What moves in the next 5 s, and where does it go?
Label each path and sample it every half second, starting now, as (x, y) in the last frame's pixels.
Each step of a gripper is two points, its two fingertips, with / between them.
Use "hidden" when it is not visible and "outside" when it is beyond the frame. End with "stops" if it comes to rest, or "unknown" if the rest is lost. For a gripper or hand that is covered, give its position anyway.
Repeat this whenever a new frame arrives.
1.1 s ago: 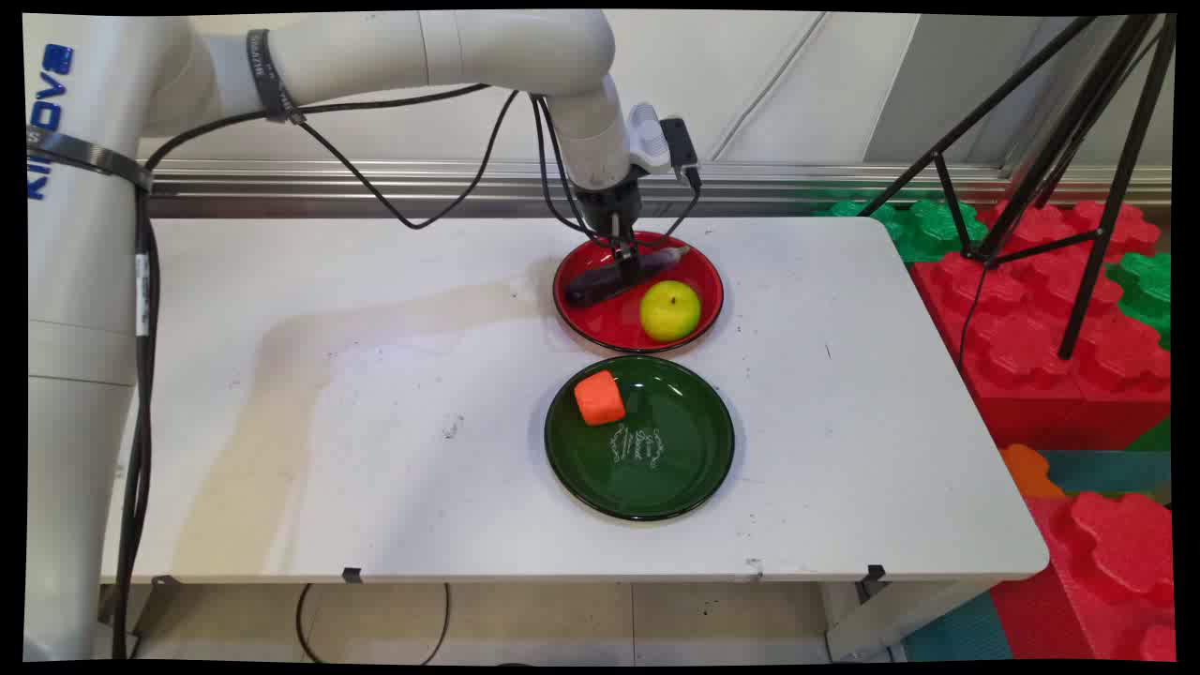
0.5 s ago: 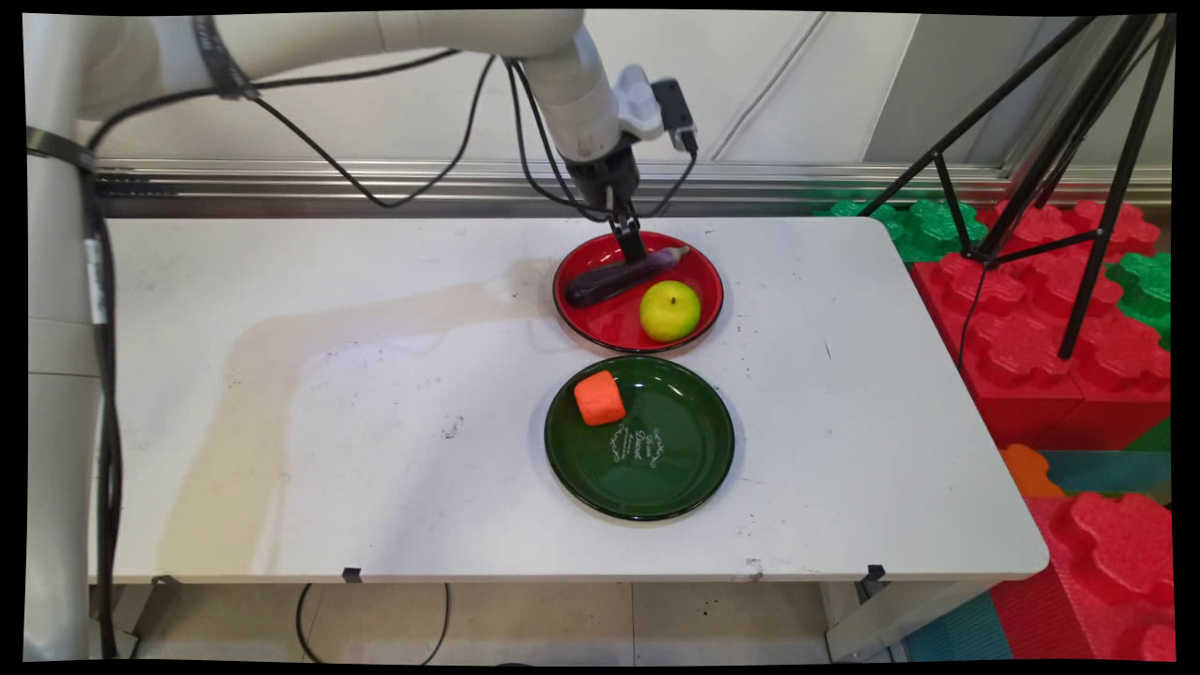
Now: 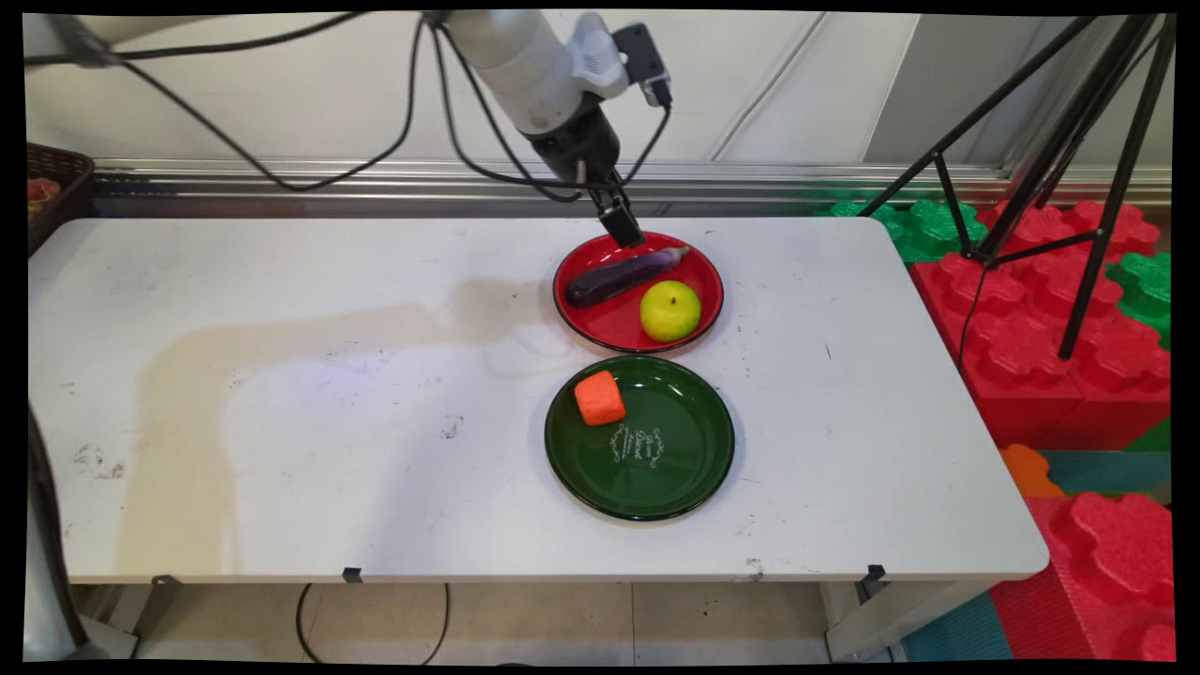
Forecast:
orange cube: (598, 398) (598, 398) (598, 398) (598, 398) (598, 398) (598, 398) (598, 398) (598, 398) (598, 395) (582, 377) (547, 345)
black robot gripper: (632, 244)/(626, 221) (604, 252)/(617, 240) (580, 280)/(599, 271) (581, 327)/(595, 311) (592, 370)/(598, 346) (600, 394)/(599, 361) (609, 418)/(600, 376) (610, 427)/(598, 383) (607, 418)/(596, 380) (588, 401)/(581, 362) (551, 371)/(548, 331)

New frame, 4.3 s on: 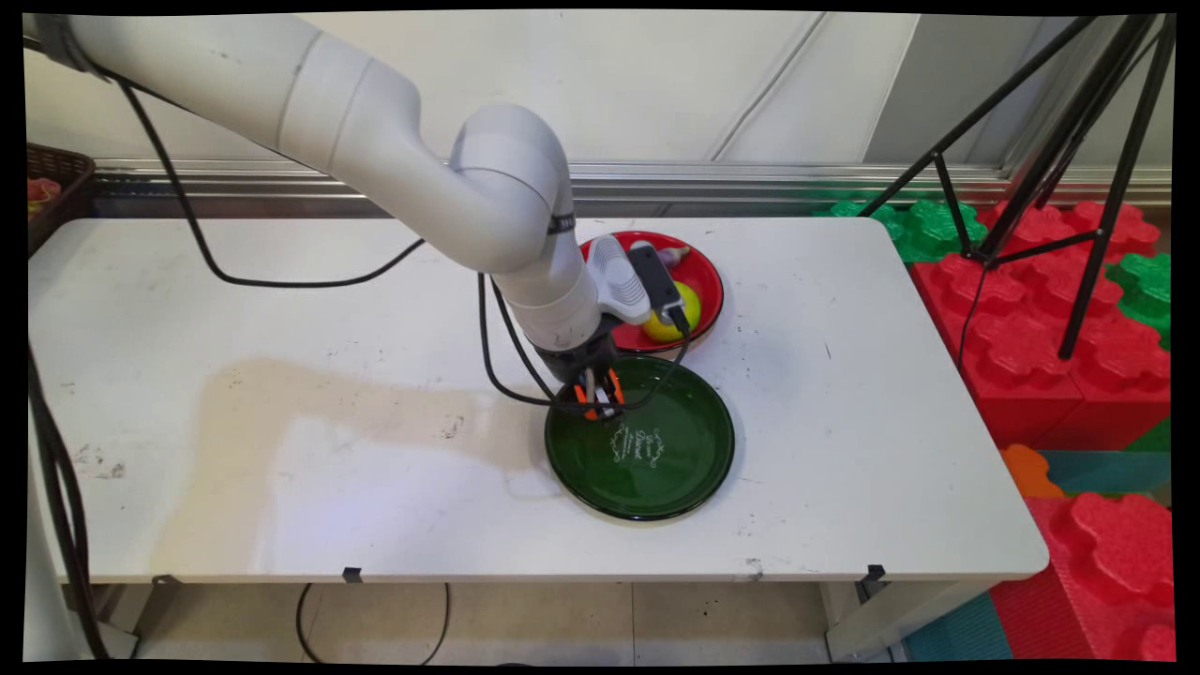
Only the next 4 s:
orange cube: (598, 392) (563, 360) (528, 328) (494, 298) (484, 299) (473, 300) (468, 308) (468, 330) (467, 345)
black robot gripper: (606, 414)/(596, 377) (569, 385)/(564, 346) (532, 356)/(531, 314) (496, 328)/(500, 285) (488, 326)/(489, 286) (479, 324)/(477, 286) (475, 331)/(471, 295) (475, 351)/(469, 316) (474, 364)/(467, 330)

